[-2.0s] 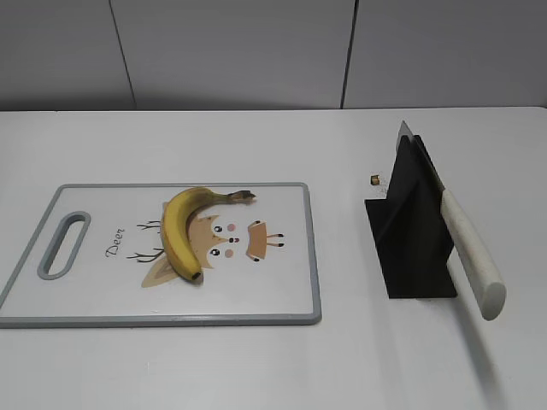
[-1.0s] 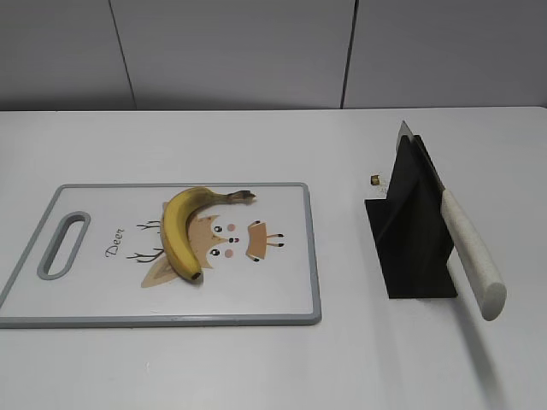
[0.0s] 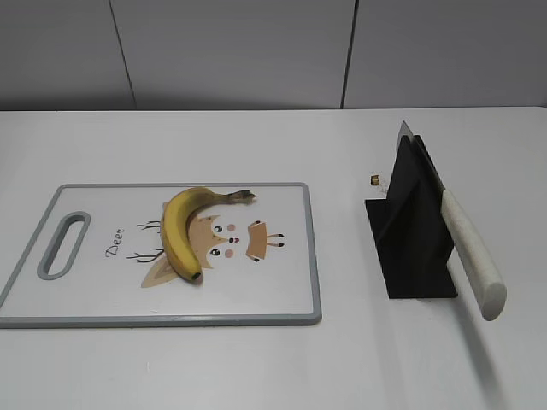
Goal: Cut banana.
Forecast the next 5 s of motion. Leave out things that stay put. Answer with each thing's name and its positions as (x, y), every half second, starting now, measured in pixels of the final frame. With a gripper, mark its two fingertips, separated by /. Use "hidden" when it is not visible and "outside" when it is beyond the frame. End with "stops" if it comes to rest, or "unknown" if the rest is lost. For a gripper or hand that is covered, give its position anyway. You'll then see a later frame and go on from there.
white-handled knife: (453, 220) (453, 220) (453, 220) (453, 220) (453, 220) (451, 219) (452, 216) (464, 196) (480, 140) (484, 77) (472, 32)
robot's right gripper: outside outside (487, 233)/outside (455, 272)/(517, 275) (447, 289)/(503, 294) (451, 286)/(469, 288) (451, 285)/(469, 288) (467, 259)/(486, 261) (482, 206)/(501, 209) (491, 134)/(511, 137) (483, 68)/(501, 68)

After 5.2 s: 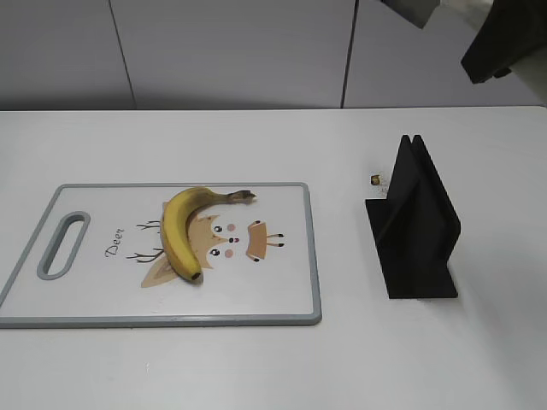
white-handled knife: (466, 15) (403, 22) (285, 64) (209, 133) (212, 143) (214, 139) (209, 138) (212, 166) (215, 201) (215, 231) (217, 231)
robot's left gripper: outside outside outside (76, 56)/(71, 128) (104, 106)/(96, 163) (103, 112)/(100, 162) (99, 144)/(99, 151) (108, 176)/(108, 176) (126, 236)/(126, 236) (127, 245)/(127, 245) (131, 248)/(131, 248)
robot's right gripper: (479, 70)/(496, 68) (459, 75)/(466, 65) (375, 98)/(375, 87) (311, 141)/(308, 129) (303, 159)/(299, 147) (300, 149)/(298, 137) (296, 145)/(294, 133) (290, 176)/(288, 166) (292, 220)/(290, 211) (294, 246)/(293, 236) (294, 245)/(293, 234)

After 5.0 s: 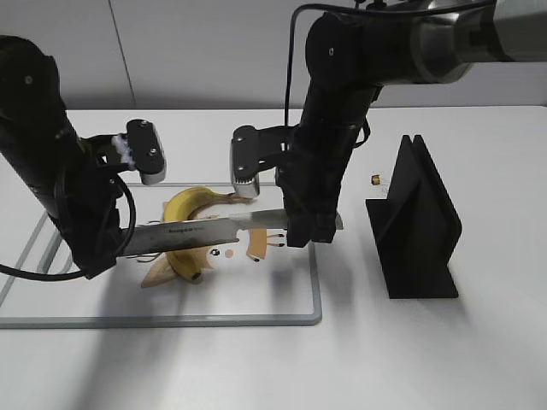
white-handled knife: (217, 231) (219, 242) (220, 251) (218, 244) (214, 226) (214, 231) (213, 235) (215, 204) (239, 163) (283, 150) (309, 114)
small yellow banana tip: (190, 269) (188, 269) (187, 271) (184, 265) (179, 247) (181, 254) (183, 258) (178, 224) (189, 175) (225, 147) (245, 97)
robot's left gripper: (131, 247)/(131, 247) (136, 257)/(136, 257) (138, 273)/(138, 273) (134, 270)/(134, 270) (122, 240)/(122, 240) (122, 225)/(123, 244) (107, 165)/(115, 220) (39, 98)/(69, 153) outside outside outside
robot's right gripper: (294, 245)/(293, 234) (296, 247)/(295, 237) (296, 269)/(295, 258) (295, 261)/(294, 250) (293, 234)/(292, 223) (290, 233)/(289, 223) (288, 235)/(287, 225) (291, 213)/(291, 202) (299, 183)/(305, 174) (321, 195)/(332, 189) (329, 160)/(344, 158)

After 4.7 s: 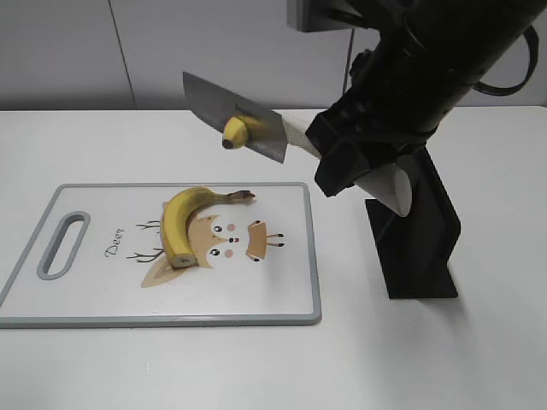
white-handled knife: (295, 143) (317, 98) (395, 98) (466, 118) (489, 156) (478, 175) (468, 194) (465, 210) (466, 226) (462, 245) (460, 258)
small yellow banana tip: (236, 132) (251, 78) (324, 63) (406, 75) (438, 111) (430, 133) (422, 155) (423, 160) (426, 160) (411, 166) (359, 184)
robot's right gripper: (325, 188)/(338, 183) (334, 148)/(350, 147) (400, 144)/(418, 143) (480, 169)/(500, 171) (506, 210)/(527, 211) (472, 217)/(490, 219) (475, 247)/(493, 249) (473, 261)/(490, 264) (477, 270)/(495, 273) (472, 304)/(490, 306) (456, 289)/(492, 293)

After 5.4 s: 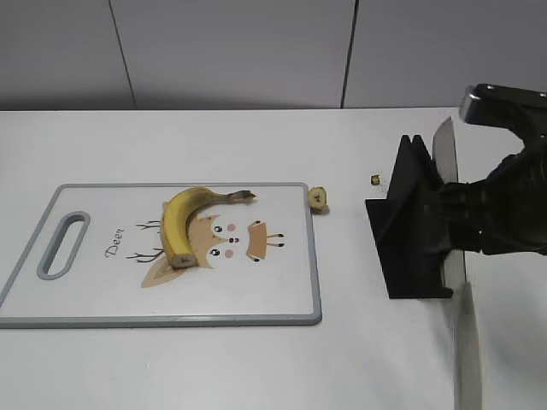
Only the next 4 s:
small yellow banana tip: (317, 198) (352, 216) (362, 215) stops
robot's right gripper: (436, 252)/(490, 258) (447, 230)/(461, 231) (460, 170)/(501, 169) outside outside outside stops

